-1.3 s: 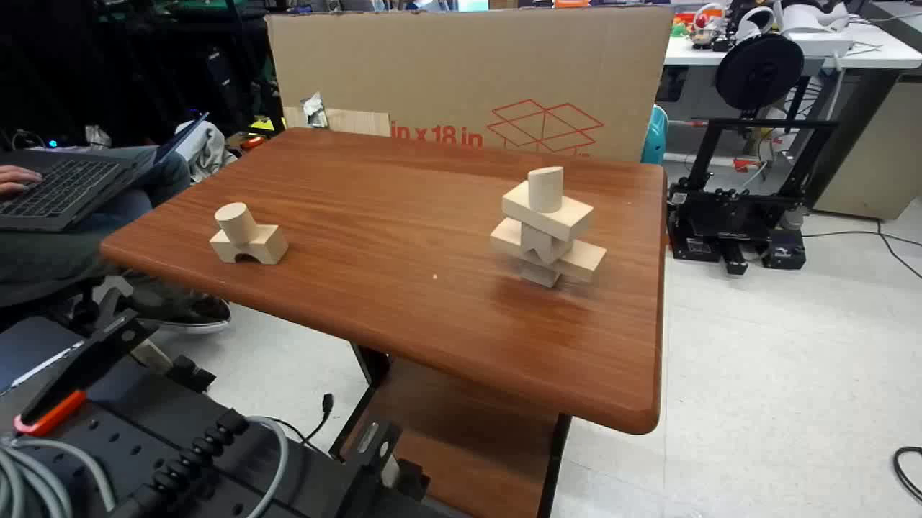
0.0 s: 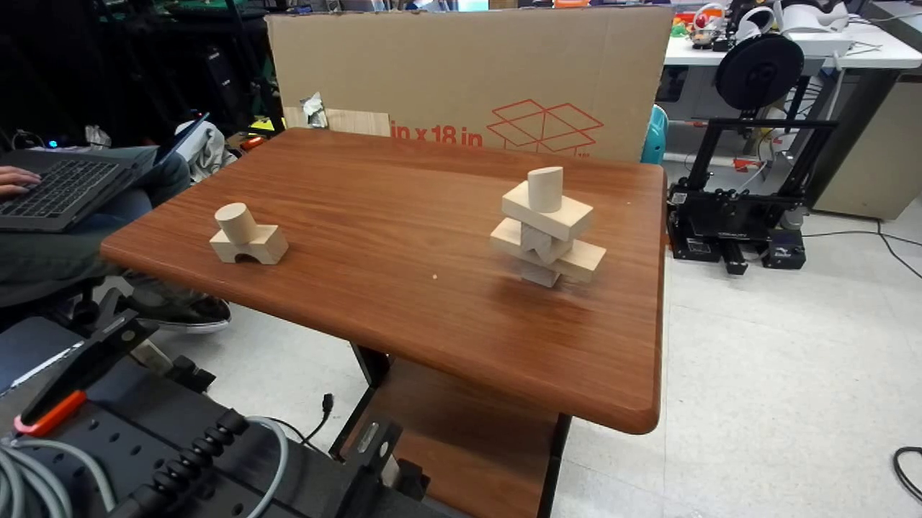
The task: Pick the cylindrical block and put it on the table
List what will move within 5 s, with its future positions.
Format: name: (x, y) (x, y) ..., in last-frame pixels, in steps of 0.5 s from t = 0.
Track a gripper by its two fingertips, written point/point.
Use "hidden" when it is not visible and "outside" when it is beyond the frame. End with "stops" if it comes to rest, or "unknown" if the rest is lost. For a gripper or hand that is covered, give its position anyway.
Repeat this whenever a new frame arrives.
wooden cylindrical block: (236, 223) (236, 223) (236, 223) (236, 223) (236, 223) (236, 223) (236, 223) (232, 199) (284, 138) (323, 148) (347, 165)
gripper: outside outside (220, 132)/(124, 134) (247, 190)/(152, 205) (260, 198)/(174, 211) (268, 204)/(187, 215) (259, 217)/(224, 222) (252, 198)/(225, 198) (305, 138)/(280, 138) (342, 151)/(321, 150) (363, 168)/(345, 167)

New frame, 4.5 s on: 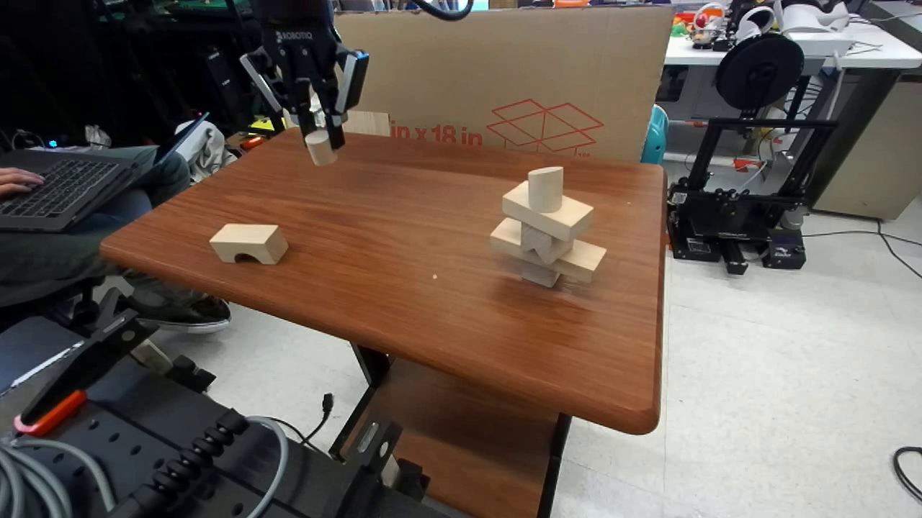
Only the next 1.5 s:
wooden cylindrical block: (321, 147) (346, 164) stops
gripper: (340, 149)/(318, 148) (363, 167)/(344, 166) (373, 154)/(335, 151) (359, 36)/(295, 40)

